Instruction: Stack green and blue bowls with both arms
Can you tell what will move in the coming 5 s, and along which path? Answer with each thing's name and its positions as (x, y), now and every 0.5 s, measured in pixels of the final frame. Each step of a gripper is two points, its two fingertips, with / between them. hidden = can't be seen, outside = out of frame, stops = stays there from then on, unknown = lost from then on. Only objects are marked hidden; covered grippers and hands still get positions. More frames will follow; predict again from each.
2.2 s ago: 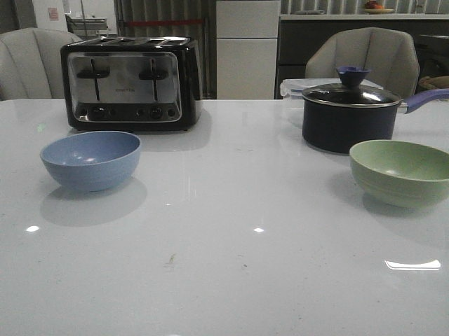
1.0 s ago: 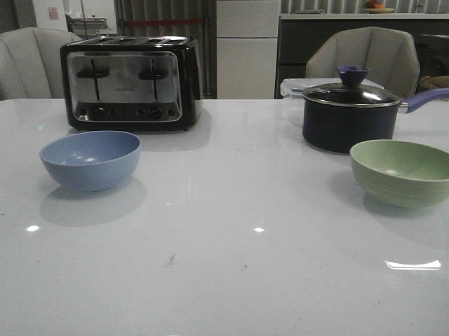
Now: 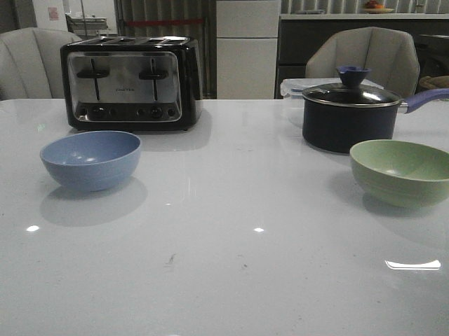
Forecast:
green bowl: (403, 173) (403, 173) (403, 173) (403, 173) (384, 153) (325, 133) (257, 195) (241, 222) stops
robot's right gripper: outside outside outside (429, 166)/outside (444, 179)/outside (359, 126)/(373, 126) (271, 198)/(283, 195) (263, 200)/(291, 193) (295, 85)/(329, 80) outside outside

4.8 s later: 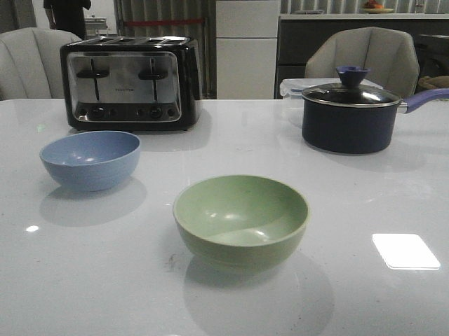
blue bowl: (91, 160) (91, 160) (91, 160) (88, 160) (127, 153) (197, 143) (231, 152) (236, 177) (240, 202) stops
robot's left gripper: outside outside/(5, 108) (26, 149)/(66, 150) (48, 164)/(61, 164) (63, 110)/(71, 110) (148, 83)/(157, 83) (195, 158)/(204, 160) (202, 185)/(210, 188) (187, 158)/(217, 166) (80, 43)/(110, 49) outside

